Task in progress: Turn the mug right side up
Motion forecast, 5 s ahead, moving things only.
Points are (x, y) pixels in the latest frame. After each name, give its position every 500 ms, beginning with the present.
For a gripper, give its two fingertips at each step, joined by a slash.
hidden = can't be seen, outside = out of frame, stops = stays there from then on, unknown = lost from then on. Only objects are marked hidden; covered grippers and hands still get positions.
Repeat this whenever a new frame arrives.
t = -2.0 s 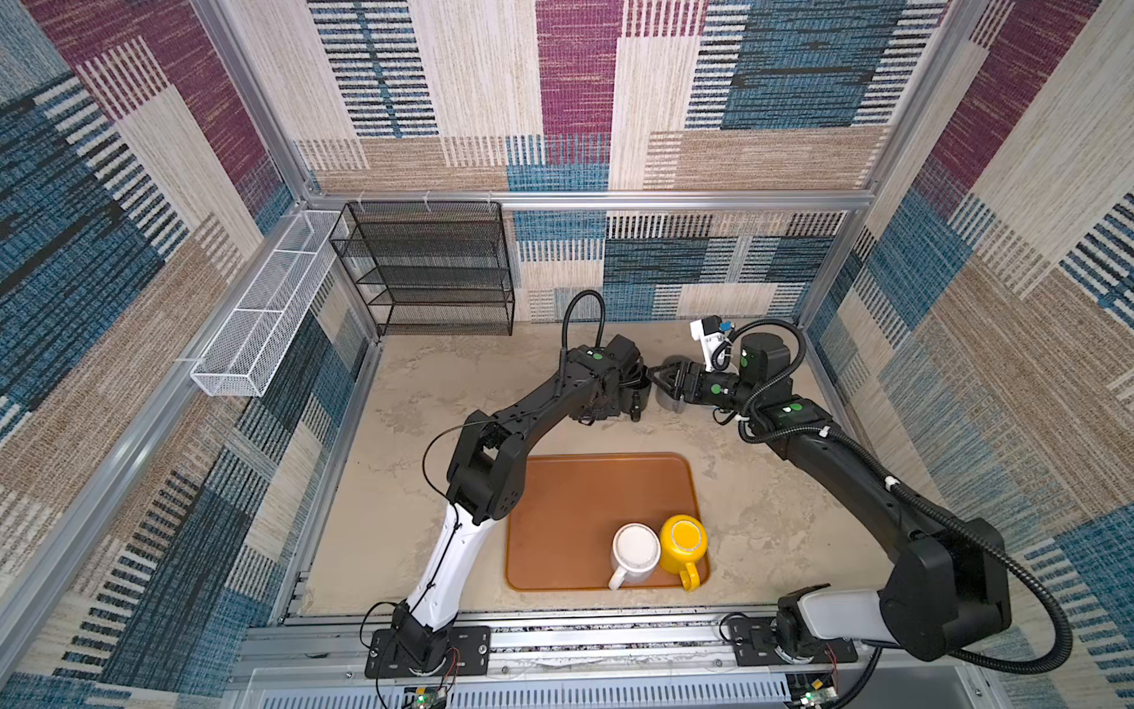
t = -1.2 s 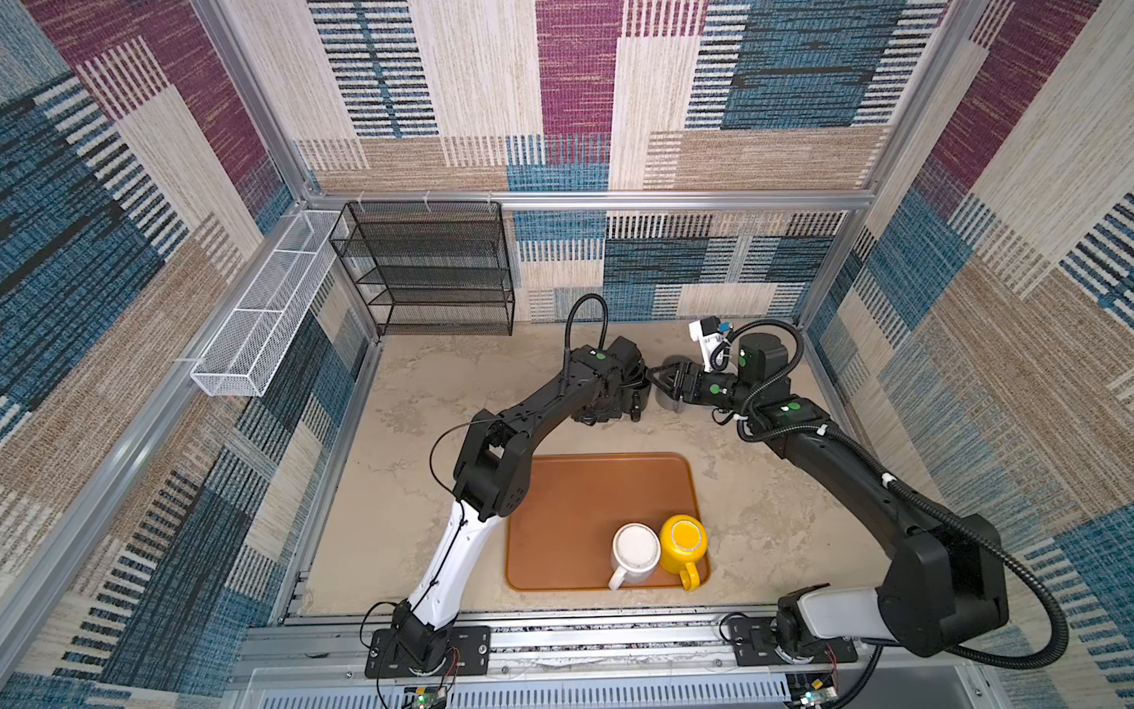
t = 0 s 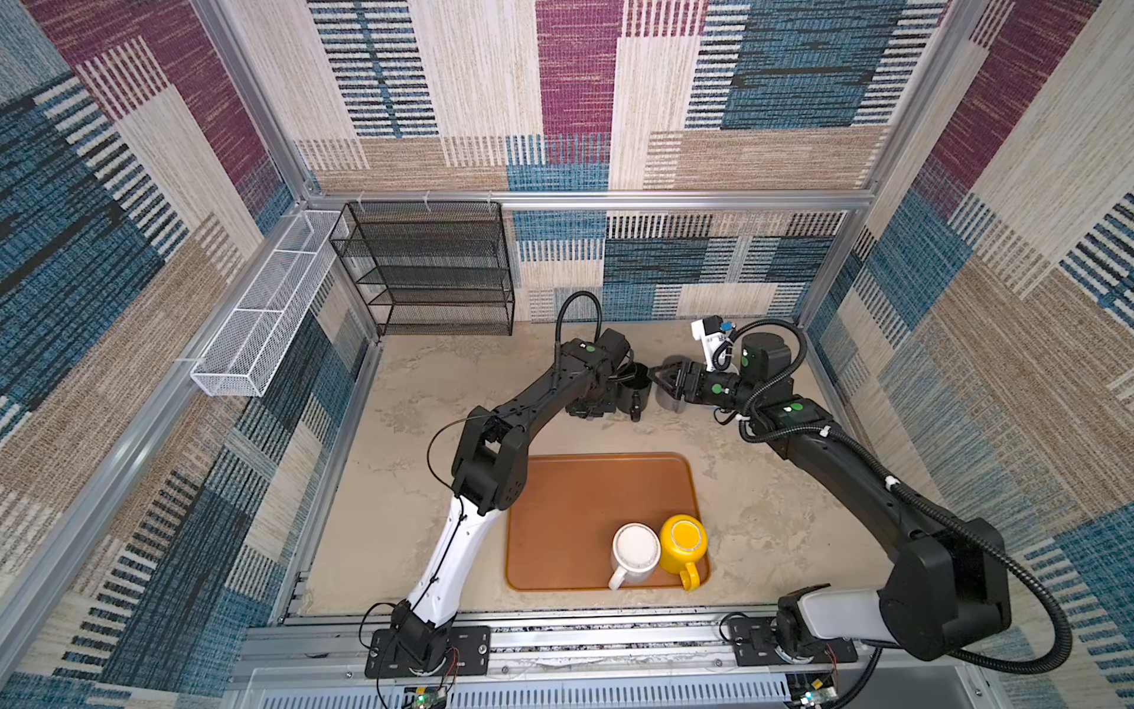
yellow mug: (684, 546) (684, 546) (684, 546) (684, 546) (684, 546) (684, 546) (684, 546) (681, 545) (669, 526) (659, 503) (659, 475)
robot's left gripper: (591, 413)/(595, 413) (591, 413)/(594, 413) (591, 412)/(598, 413) (588, 410)/(599, 411) (585, 408)/(594, 408) (572, 417)/(580, 418) (562, 411)/(569, 412) (563, 410)/(568, 410) (555, 408)/(560, 409) (544, 411)/(547, 411) (538, 413)/(539, 413)
robot's right gripper: (649, 372)/(662, 374) (649, 372)/(663, 375) (649, 372)/(663, 375) (649, 372)/(663, 375) (651, 376)/(666, 379) (670, 417)/(690, 421) (667, 493)/(696, 497) (678, 539)/(712, 543) (664, 546)/(697, 549) (649, 516)/(678, 518) (656, 488)/(674, 488)

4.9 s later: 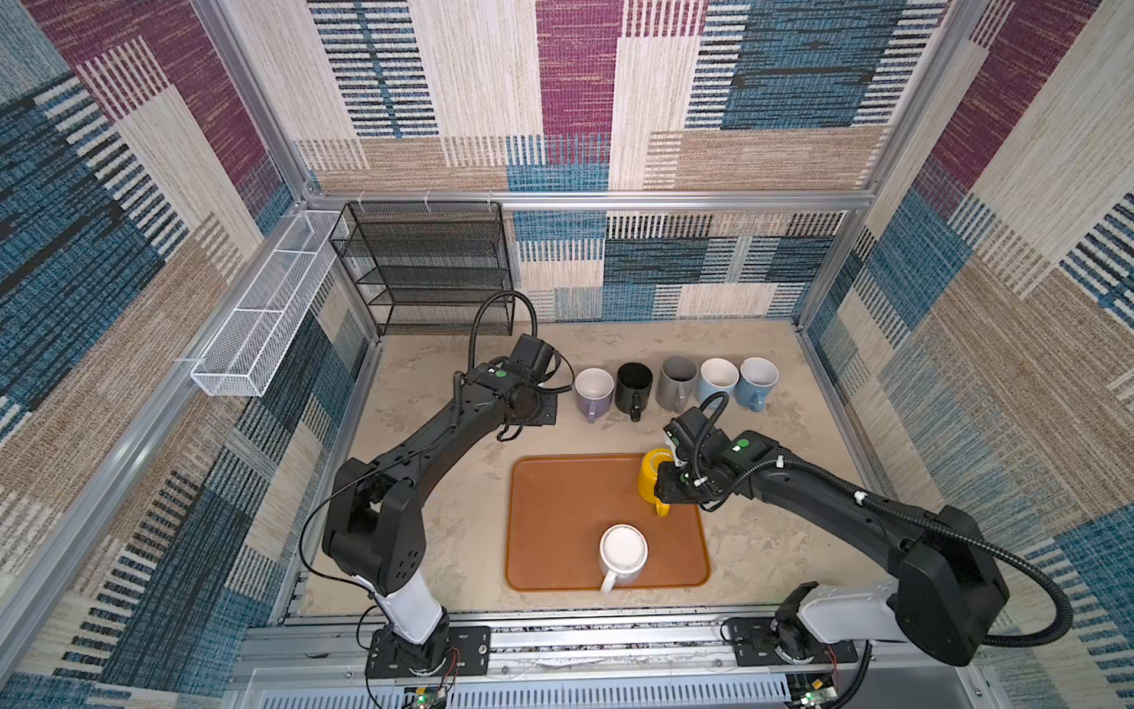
yellow mug: (659, 477) (659, 471) (659, 468) (660, 466) (662, 464) (650, 448) (620, 410) (592, 370) (573, 351) (561, 344) (557, 340)
robot's left gripper: (540, 413)/(541, 413) (536, 415)/(536, 415) (535, 415)/(536, 415) (537, 414)/(538, 414) (538, 417)/(539, 417) (540, 411)/(541, 411) (543, 401)/(548, 400) (551, 395)/(557, 392) (557, 390)/(562, 387) (561, 377)/(565, 375) (562, 373)/(564, 372)
robot's right gripper: (655, 492)/(674, 493) (657, 483)/(676, 483) (659, 484)/(678, 483) (663, 485)/(678, 484) (667, 486)/(676, 486) (657, 462)/(665, 461) (630, 421)/(636, 421) (603, 382)/(607, 383) (587, 367)/(590, 368) (576, 361)/(578, 362) (571, 363)/(572, 364)

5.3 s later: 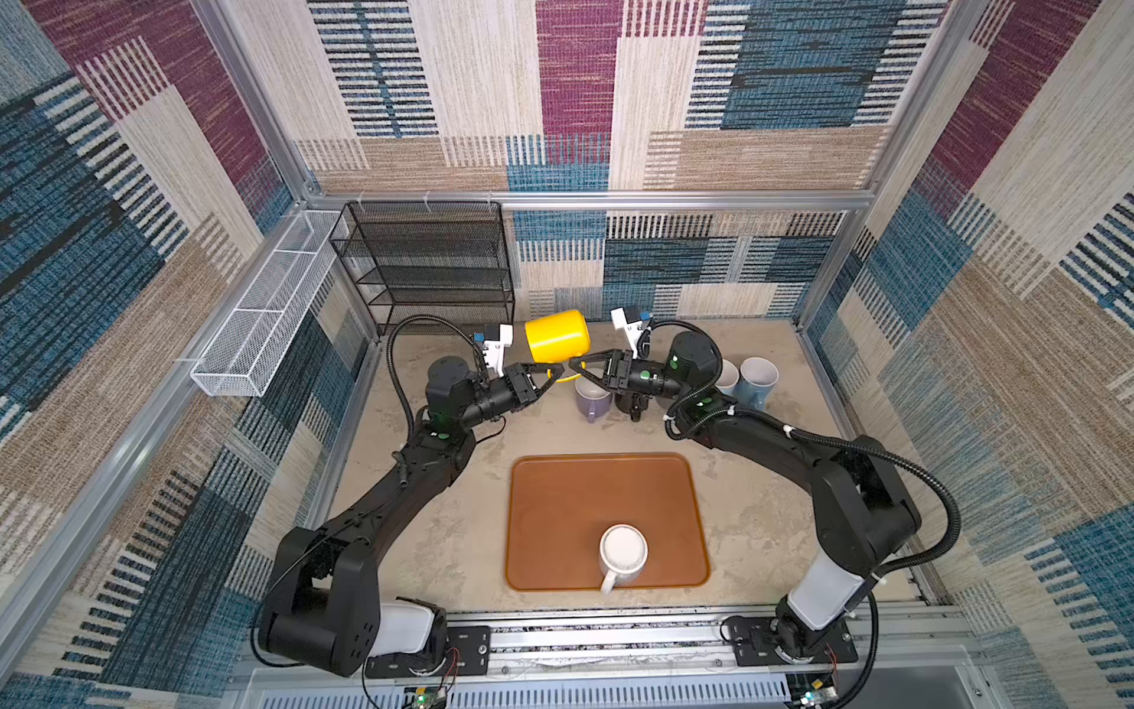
yellow mug: (558, 339) (558, 339) (558, 340) (560, 346) (550, 352) (547, 362) (547, 373) (546, 379) stops
robot's left gripper: (562, 370)/(564, 368) (561, 367)/(562, 365) (561, 368)/(562, 367) (557, 373)/(559, 372) (549, 377)/(552, 375) (540, 388)/(544, 387) (539, 396)/(543, 395) stops
robot's right gripper: (569, 364)/(570, 365) (568, 365)/(568, 366) (567, 366)/(568, 367) (567, 375)/(570, 377) (574, 373)/(580, 374) (594, 369)/(603, 370) (610, 366)/(620, 367) (628, 361)/(641, 364) (635, 362)/(648, 364) stops

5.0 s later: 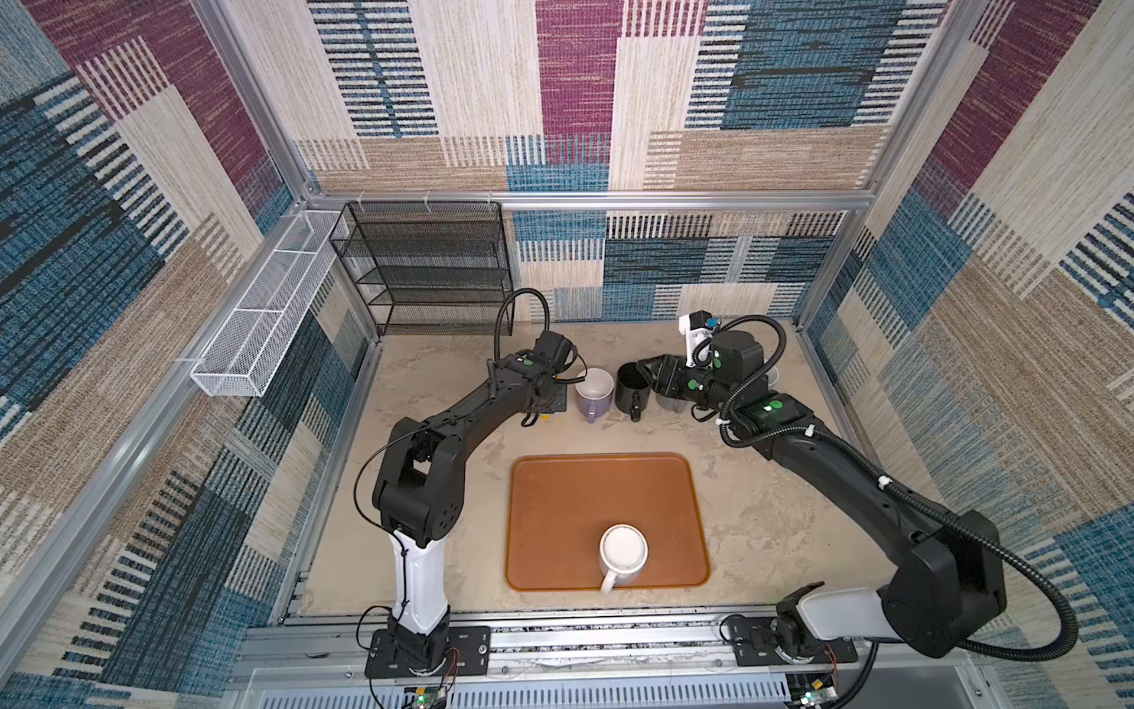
robot's left gripper: (544, 401)/(548, 401) (545, 405)/(550, 405) (547, 407)/(551, 407) (553, 410)/(557, 410) (555, 412)/(559, 412) (554, 415)/(561, 415) (546, 420)/(568, 420) (540, 418)/(563, 418) (536, 435)/(560, 436) (529, 485)/(553, 487) (526, 519)/(549, 521)
robot's right gripper: (638, 364)/(652, 367) (637, 365)/(651, 369) (637, 365)/(650, 368) (637, 365)/(651, 368) (638, 365)/(651, 368) (639, 366)/(652, 369) (640, 367)/(653, 370) (645, 375)/(659, 378) (650, 402)/(665, 404) (656, 422)/(672, 423) (646, 496)/(662, 495)

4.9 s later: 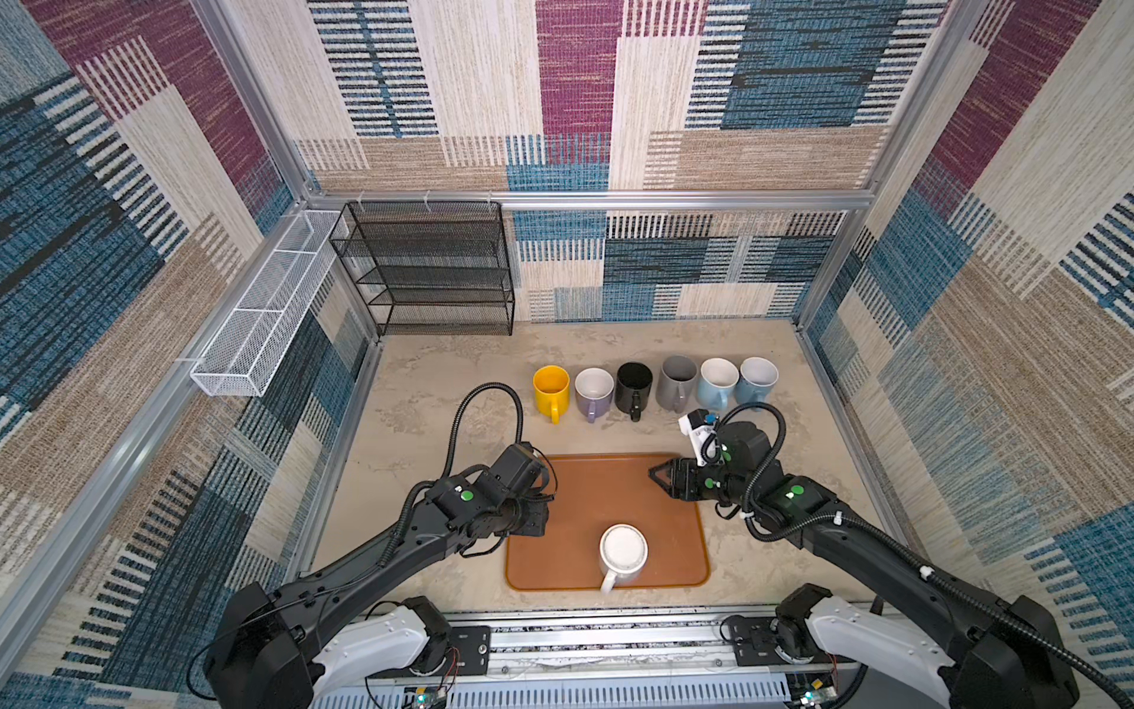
white mug: (622, 553) (622, 553) (618, 533) (614, 507) (610, 482) (608, 480) (608, 479) (608, 478) (608, 476) stops
robot's left gripper: (524, 514)/(547, 515) (555, 539)/(578, 544) (577, 553)/(599, 559) (574, 529)/(596, 532) (592, 502)/(612, 504) (551, 491)/(572, 492) (520, 487)/(542, 488) (513, 498)/(535, 498) stops
robot's right gripper: (649, 473)/(666, 472) (640, 551)/(657, 550) (633, 555)/(647, 556) (613, 513)/(626, 513) (618, 460)/(632, 460) (623, 473)/(642, 467) (615, 495)/(635, 488) (613, 494)/(630, 488) (616, 495)/(628, 490) stops

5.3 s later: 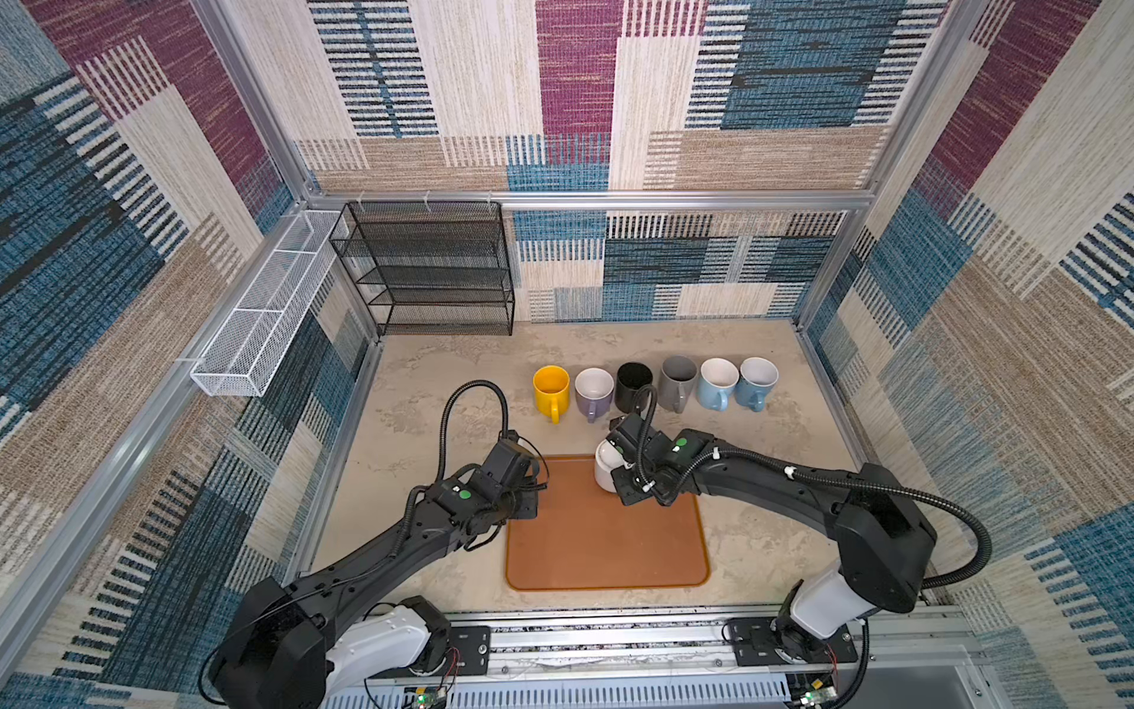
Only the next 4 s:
white mug: (615, 466) (606, 444) (597, 421) (604, 385) (595, 367) (582, 359) (564, 364) stops
robot's left gripper: (514, 494)/(536, 493) (520, 486)/(540, 485) (533, 459)/(552, 458) (552, 426)/(568, 424) (558, 412)/(569, 409) (568, 397)/(575, 394) (567, 395)/(571, 394) stops
robot's right gripper: (623, 487)/(630, 484) (612, 475)/(618, 473) (601, 446)/(606, 445) (608, 411)/(611, 412) (600, 394)/(601, 394) (589, 389)/(589, 388) (574, 395)/(573, 394) stops

